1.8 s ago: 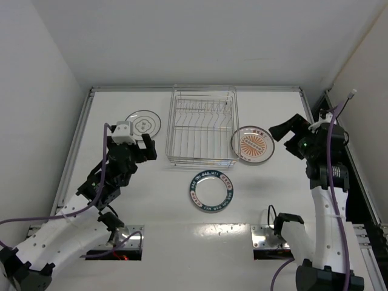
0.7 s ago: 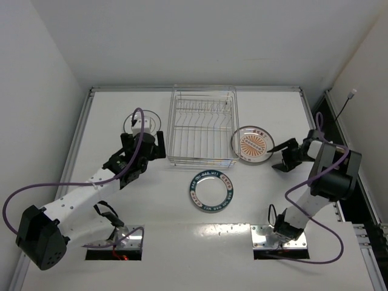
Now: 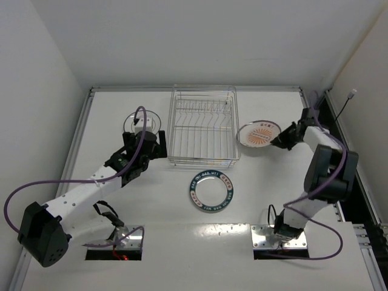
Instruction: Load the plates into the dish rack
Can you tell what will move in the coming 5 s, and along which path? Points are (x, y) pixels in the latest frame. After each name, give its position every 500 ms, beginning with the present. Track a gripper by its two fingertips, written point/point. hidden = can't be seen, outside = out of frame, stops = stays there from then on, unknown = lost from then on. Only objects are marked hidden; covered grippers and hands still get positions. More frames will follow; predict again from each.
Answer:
orange sunburst plate: (259, 134) (263, 86) (242, 97) (228, 106) (227, 107) (227, 107) (227, 107) (222, 104) stops
teal-rimmed plate: (212, 191) (212, 191) (212, 191) (212, 191) (212, 191) (212, 191) (212, 191) (208, 190) (206, 190) (202, 189) (212, 190)
wire dish rack: (203, 127) (203, 127) (203, 127) (203, 127) (203, 127) (203, 127) (203, 127) (196, 122) stops
robot's right gripper: (272, 141)/(272, 141) (273, 91)/(273, 91) (249, 100)/(249, 100) (234, 104)/(234, 104) (236, 104)/(256, 108) (233, 186)/(244, 198) (224, 180)/(236, 190) (217, 181)/(228, 187) (224, 190)/(230, 193) (220, 192)/(221, 192) (230, 189)/(230, 189)

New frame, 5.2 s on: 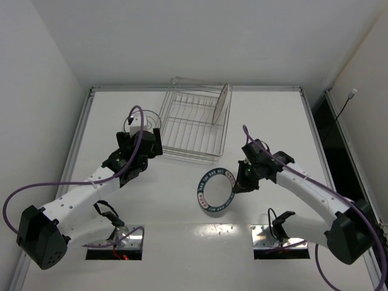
teal-rimmed plate: (216, 190) (230, 170) (226, 115) (233, 106) (242, 102) (237, 97) (224, 94) (219, 104) (220, 107) stops
wire dish rack: (194, 121) (194, 121) (194, 121) (194, 121) (196, 122) (201, 126) stops
robot's left gripper: (132, 144)/(155, 142) (132, 145)/(155, 143) (131, 146)/(153, 142) (143, 139)/(159, 135) (157, 142)/(160, 141) (169, 155)/(179, 153) (169, 156)/(187, 154) (156, 137)/(177, 132) (123, 140)/(140, 127) (124, 145)/(139, 132) (128, 144)/(135, 131)
robot's right gripper: (233, 191)/(233, 191) (246, 173)/(246, 173) (243, 123)/(243, 123) (252, 115)/(252, 115) (262, 109)/(262, 109) (249, 93)/(249, 93) (235, 91)/(235, 91) (226, 99)/(226, 99) (217, 114)/(220, 114) (218, 99)/(228, 100) (234, 77)/(246, 80)

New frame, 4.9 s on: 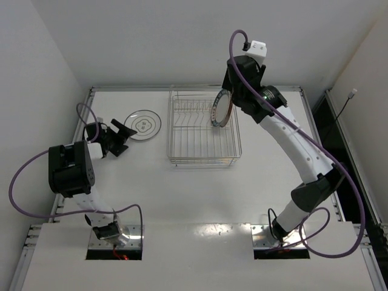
white plate with thin dark lines: (142, 125) (142, 125) (146, 124) (133, 109) (158, 84) (191, 83) (213, 81) (219, 95) (216, 103) (213, 108) (214, 107)
robot's left gripper: (128, 145)/(136, 132) (132, 138)/(135, 129) (136, 133)/(136, 133) (124, 129)/(124, 129) (139, 86)/(139, 86) (178, 100)/(178, 100) (155, 104)/(168, 92) (128, 129)/(147, 120) (133, 131)/(152, 125) (138, 131)/(157, 126) (142, 133)/(161, 129)
robot's right gripper: (232, 77)/(245, 81) (236, 80)/(248, 84) (245, 75)/(257, 80) (241, 76)/(253, 80) (205, 83)/(209, 88) (201, 87)/(201, 88) (217, 82)/(218, 82) (225, 93)/(226, 93) (221, 98)/(222, 98) (217, 105)/(218, 105) (207, 91)/(227, 93)

